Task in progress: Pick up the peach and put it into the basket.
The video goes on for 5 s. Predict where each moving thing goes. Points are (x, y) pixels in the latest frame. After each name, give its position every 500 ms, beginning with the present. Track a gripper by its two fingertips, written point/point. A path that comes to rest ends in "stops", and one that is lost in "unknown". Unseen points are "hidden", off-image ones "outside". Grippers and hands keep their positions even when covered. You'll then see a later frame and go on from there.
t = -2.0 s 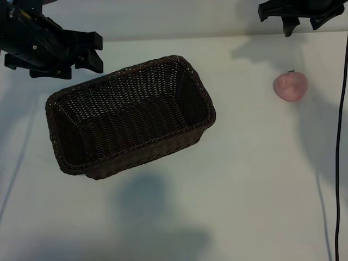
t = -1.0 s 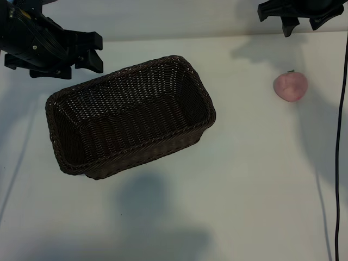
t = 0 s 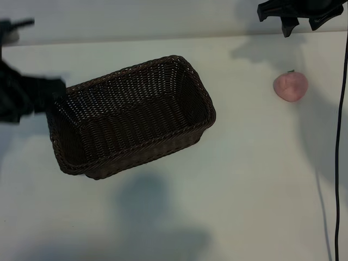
dark brown wicker basket: (130, 116) (130, 116) (130, 116) (135, 116) (140, 116) (145, 116) (147, 91) (165, 85) (183, 96) (190, 101) (190, 101)
robot's left gripper: (22, 117)/(53, 111) (21, 139)/(51, 129) (45, 141)/(72, 132) (55, 148)/(80, 139) (69, 142)/(74, 140) (81, 131)/(85, 130) (78, 102)/(82, 101) (112, 90)/(116, 89) (131, 107)/(135, 107) (122, 106)/(143, 101) (90, 72)/(116, 66)

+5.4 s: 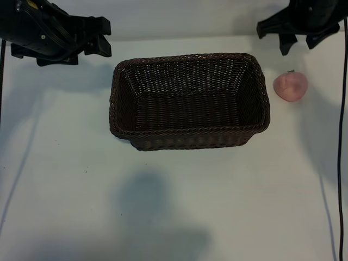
pink peach: (291, 86) (291, 86) (291, 86) (280, 76) (269, 65) (257, 54) (237, 74) (216, 98) (204, 113) stops
robot's left gripper: (82, 57)/(109, 51) (79, 55)/(106, 48) (73, 55)/(102, 49) stops
robot's right gripper: (283, 52)/(307, 46) (289, 57)/(312, 53) (278, 80)/(299, 77) (285, 90)/(287, 90) (305, 48)/(306, 48) (269, 45)/(271, 45) (203, 83)/(205, 83) (202, 103)/(214, 98) (236, 64)/(258, 57) (298, 49)/(320, 45) (297, 49)/(320, 45)

